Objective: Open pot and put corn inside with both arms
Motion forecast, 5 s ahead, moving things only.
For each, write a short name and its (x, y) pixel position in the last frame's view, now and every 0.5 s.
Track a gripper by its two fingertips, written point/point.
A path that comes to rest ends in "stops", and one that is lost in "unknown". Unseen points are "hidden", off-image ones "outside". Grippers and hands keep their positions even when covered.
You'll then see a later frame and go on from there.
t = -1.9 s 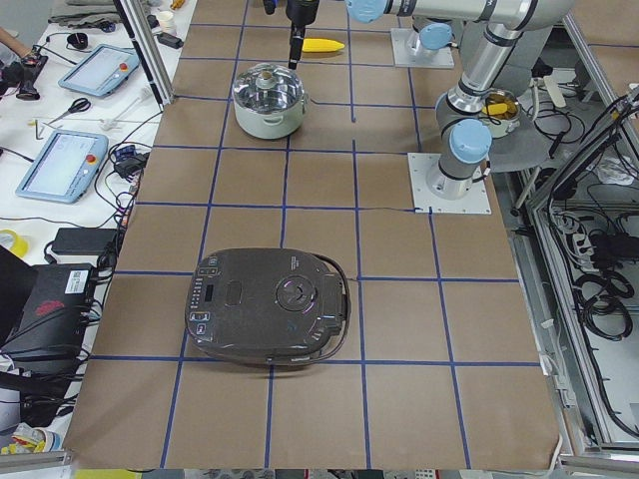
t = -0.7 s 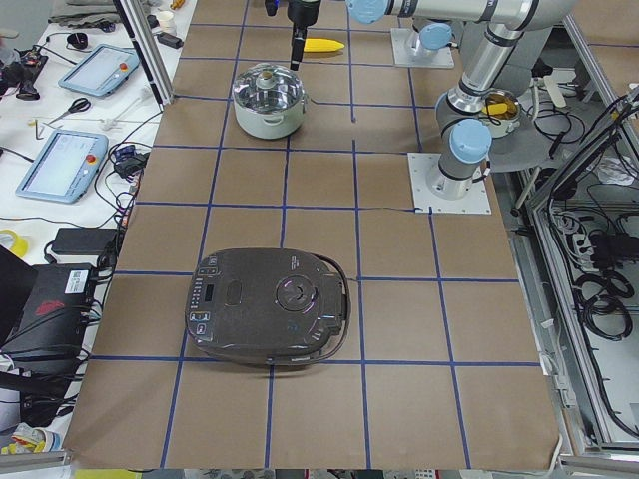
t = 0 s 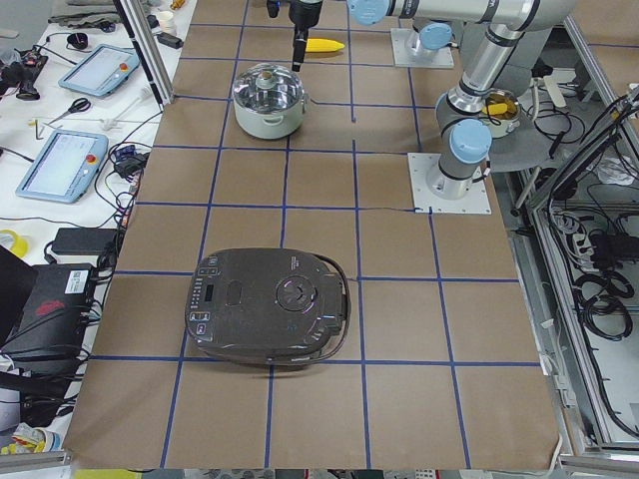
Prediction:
left gripper: (296, 71)/(296, 64) (295, 72)/(295, 65) (294, 72)/(294, 65) (290, 67)/(290, 60) (288, 65)/(288, 58) (287, 65)/(287, 58) (286, 65)/(286, 58) (285, 65)/(285, 58) (280, 68)/(280, 60) (271, 73)/(271, 64) (263, 78)/(263, 69)

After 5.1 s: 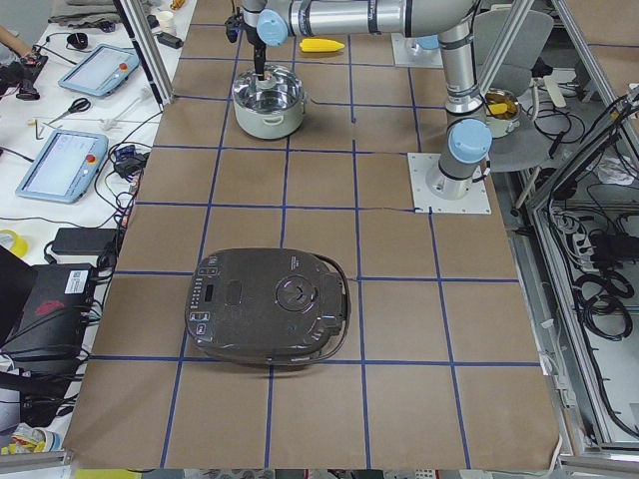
glass pot lid: (268, 86) (266, 83) (265, 80) (264, 77) (264, 116) (265, 158) (266, 199) (270, 204) stops
yellow corn cob: (321, 45) (321, 45) (321, 45) (321, 45) (310, 40) (298, 35) (286, 29) (276, 49) (269, 70) (269, 83) (270, 94)
left gripper: (261, 80)/(261, 70) (261, 77)/(261, 68) (261, 74)/(261, 67) (262, 71)/(262, 65) (262, 111)/(262, 105) (262, 154)/(262, 147) (263, 196)/(263, 189) (268, 201)/(268, 194) (272, 201)/(272, 193) (271, 198)/(271, 188) (274, 171)/(273, 161)
right gripper: outside outside outside (319, 51)/(318, 43) (307, 46)/(306, 38) (293, 40)/(293, 32) (280, 34)/(280, 27) (269, 54)/(270, 46) (262, 75)/(263, 66) (263, 87)/(264, 78) (264, 92)/(265, 84)

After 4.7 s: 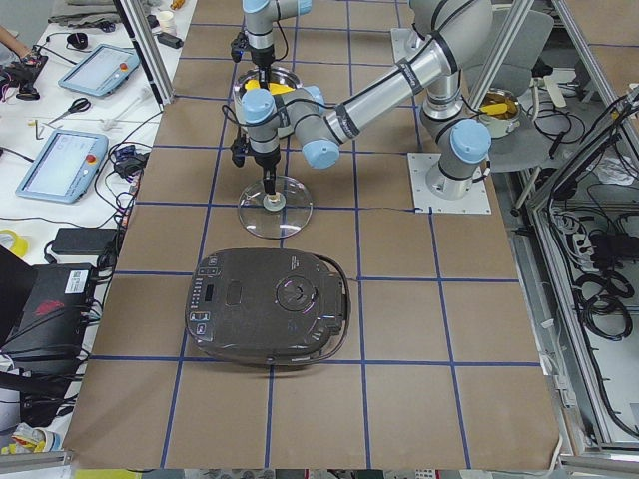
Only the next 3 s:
yellow corn cob: (270, 89) (270, 97) (270, 105) stops
left gripper: (271, 197)/(271, 186) (276, 152)/(275, 142) (282, 109)/(280, 99) (300, 71)/(298, 63) (301, 60)/(301, 52) (295, 62)/(296, 54) (291, 63)/(292, 56)
right gripper: (264, 92)/(265, 84) (264, 93)/(265, 84) (265, 91)/(265, 83) (266, 53)/(265, 44) outside outside outside

